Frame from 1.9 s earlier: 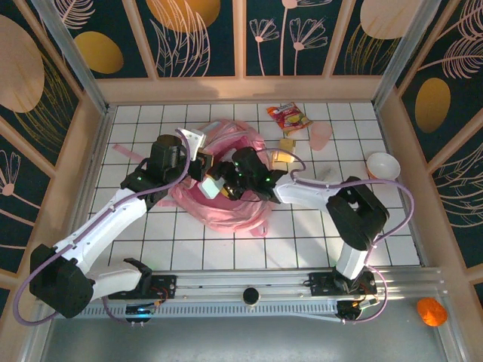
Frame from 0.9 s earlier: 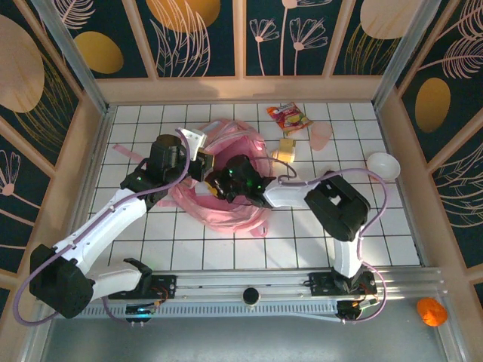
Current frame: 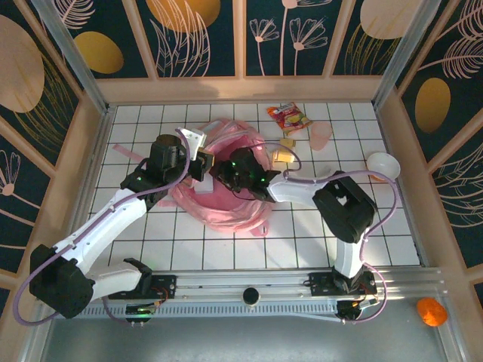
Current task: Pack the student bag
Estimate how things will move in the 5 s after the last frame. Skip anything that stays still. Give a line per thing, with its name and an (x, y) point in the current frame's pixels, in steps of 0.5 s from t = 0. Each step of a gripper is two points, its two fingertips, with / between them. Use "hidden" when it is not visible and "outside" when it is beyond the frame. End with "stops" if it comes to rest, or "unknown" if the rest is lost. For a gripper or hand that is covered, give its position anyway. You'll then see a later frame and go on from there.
yellow pencil sharpener: (285, 151) (285, 151) (285, 151) (285, 151) (285, 151) (285, 151) (285, 151) (284, 151) (281, 150) (253, 168) (230, 178)
robot's right gripper: (212, 172)/(219, 177) (205, 175)/(209, 178) (206, 175)/(212, 178) (247, 160)/(256, 164) (289, 151)/(306, 160) (278, 145)/(301, 152) (275, 148)/(295, 153) (278, 148)/(292, 151) (276, 144)/(291, 149) (242, 169)/(258, 175) (225, 166)/(240, 174)

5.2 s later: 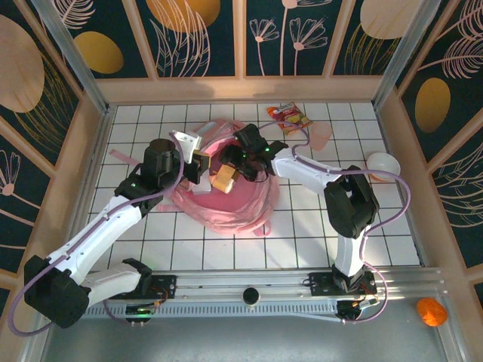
pink backpack: (224, 176) (224, 177) (224, 178) (224, 178) (224, 180) (224, 181) (226, 183) (229, 186) stops
robot's left gripper: (206, 155)/(208, 155) (207, 155)/(209, 156) (207, 155)/(209, 155) (207, 155)/(209, 155) (209, 157)/(211, 158) (218, 184)/(220, 186) (226, 209)/(227, 218) (216, 180)/(227, 204) (183, 173)/(203, 179) (178, 187)/(196, 185) (169, 165)/(187, 166)
robot's right gripper: (223, 161)/(241, 172) (227, 177)/(243, 186) (218, 195)/(227, 201) (225, 172)/(233, 177) (234, 162)/(243, 168) (263, 155)/(272, 161) (265, 166)/(276, 171) (252, 174)/(265, 170) (228, 208)/(232, 198) (248, 206)/(251, 199) (254, 205)/(255, 194)

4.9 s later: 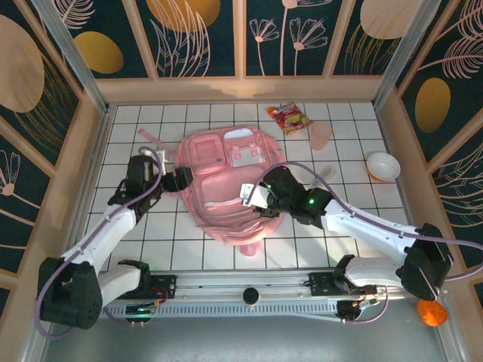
robot's left gripper: (171, 174)/(189, 172) (172, 164)/(183, 180) (175, 165)/(179, 181) (180, 174)/(182, 190) (182, 185)/(184, 195) (183, 184)/(184, 192) (184, 184)/(184, 187) (183, 186)/(184, 188) (185, 183)/(186, 188) (181, 179)/(183, 183) (184, 175)/(187, 182)
robot's right gripper: (254, 203)/(256, 191) (256, 209)/(257, 197) (255, 213)/(257, 201) (254, 213)/(256, 202) (254, 214)/(257, 203) (254, 215)/(256, 203) (254, 215)/(256, 204) (251, 215)/(253, 204) stops

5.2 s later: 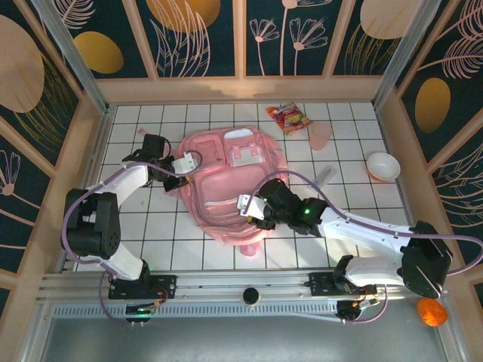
pink backpack: (231, 184) (231, 184) (231, 184) (231, 184) (229, 182) (226, 179) (223, 176) stops
robot's left gripper: (186, 175)/(188, 180) (189, 172)/(192, 181) (169, 153)/(183, 157) (178, 165)/(187, 161) (184, 168)/(184, 168) (181, 191)/(182, 190) (184, 200)/(187, 193) (190, 199)/(192, 195) (191, 198)/(191, 198) stops
robot's right gripper: (250, 216)/(252, 206) (250, 216)/(252, 205) (236, 207)/(240, 196) (233, 196)/(240, 194) (258, 200)/(265, 202) (260, 163)/(266, 164) (225, 175)/(233, 176) (207, 198)/(213, 201) (206, 200)/(212, 203) (206, 200)/(208, 201) (213, 199)/(213, 199)

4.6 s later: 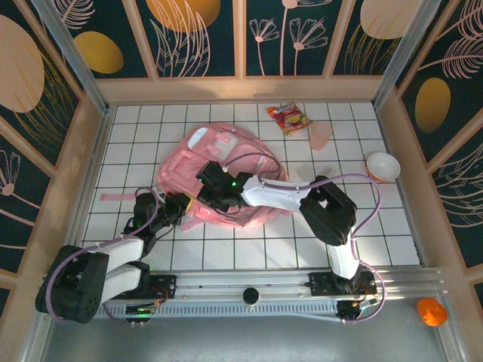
pink backpack: (223, 176) (224, 175) (225, 174) (223, 172) (220, 168) stops
robot's left gripper: (191, 198)/(191, 198) (194, 199)/(194, 199) (195, 195)/(195, 195) (193, 191)/(193, 191) (180, 173)/(180, 173) (179, 175)/(185, 167) (200, 207)/(207, 197) (208, 204)/(208, 203) (190, 198)/(190, 198) (170, 181)/(171, 181) (173, 188)/(180, 179)
robot's right gripper: (207, 200)/(207, 200) (217, 199)/(217, 199) (230, 202)/(230, 202) (255, 201)/(255, 201) (237, 204)/(237, 204) (225, 198)/(225, 198) (223, 200)/(223, 200) (226, 200)/(226, 200) (251, 190)/(251, 190) (230, 200)/(230, 200) (217, 198)/(217, 198)

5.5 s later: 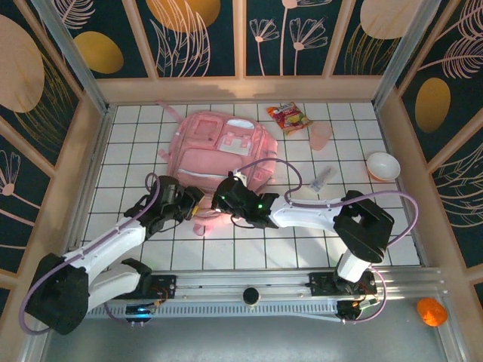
robot's left gripper: (197, 205)/(202, 196) (202, 195)/(202, 195) (199, 193)/(199, 193) (192, 197)/(192, 197) (192, 192)/(199, 184) (197, 169)/(209, 186) (208, 174)/(210, 195) (212, 178)/(213, 194) (215, 180)/(215, 180) stops
robot's right gripper: (216, 198)/(216, 198) (216, 198)/(216, 198) (237, 192)/(237, 192) (283, 170)/(283, 170) (253, 179)/(256, 180) (247, 187)/(250, 188) (248, 188)/(251, 188) (249, 190)/(251, 190) (236, 197)/(245, 195) (235, 197)/(235, 196) (245, 186)/(245, 186)

